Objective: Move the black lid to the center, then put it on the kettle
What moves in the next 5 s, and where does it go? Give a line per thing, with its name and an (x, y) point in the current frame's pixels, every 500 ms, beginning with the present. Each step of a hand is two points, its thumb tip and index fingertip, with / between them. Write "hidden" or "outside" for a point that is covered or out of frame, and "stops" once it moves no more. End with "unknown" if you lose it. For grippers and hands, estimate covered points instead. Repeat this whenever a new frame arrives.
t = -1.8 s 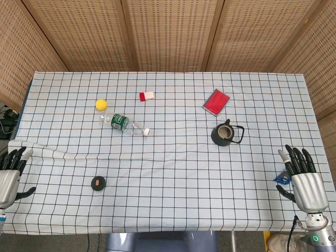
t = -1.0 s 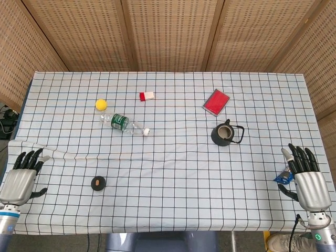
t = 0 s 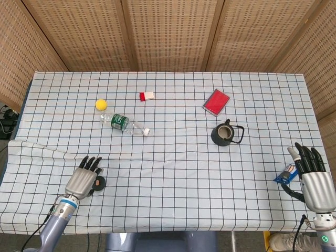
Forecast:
black round lid: (98, 183) (99, 183) (113, 167) (140, 154) (162, 149) (171, 148) stops
left robot hand: (92, 191)/(101, 170) (96, 190)/(103, 172) (111, 173)/(119, 155) (138, 158)/(146, 142) (160, 153)/(169, 139) (169, 152)/(180, 134) (137, 152)/(149, 124) (79, 165)/(84, 131) (50, 176)/(49, 141) (48, 174)/(45, 139) (47, 172)/(41, 137)
right robot hand: (282, 185)/(289, 149) (283, 185)/(290, 149) (287, 183)/(295, 146) (294, 180)/(304, 143) (298, 179)/(310, 141) (300, 178)/(313, 141) (296, 180)/(307, 142) (289, 182)/(296, 145) (260, 170)/(261, 137) (216, 163)/(213, 135) (179, 157)/(172, 133)

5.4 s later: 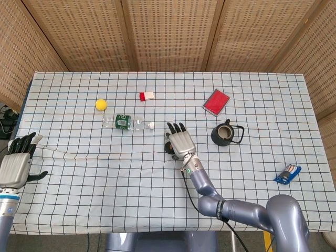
black round lid: (171, 148) (171, 148) (171, 148) (188, 136) (218, 129) (225, 131) stops
left robot hand: (47, 172)/(41, 137) (46, 172)/(40, 136) (47, 173)/(40, 137) (48, 174)/(43, 137) (51, 175)/(46, 139) (52, 176)/(48, 139) (52, 177)/(49, 141) stops
right robot hand: (173, 156)/(167, 134) (172, 155)/(166, 137) (171, 155)/(165, 138) (188, 144)/(184, 126) (219, 137)/(217, 118) (226, 140)/(225, 119) (226, 140)/(225, 118) (226, 141)/(224, 114) (226, 148)/(226, 123) (222, 149)/(220, 127) (224, 149)/(221, 128)

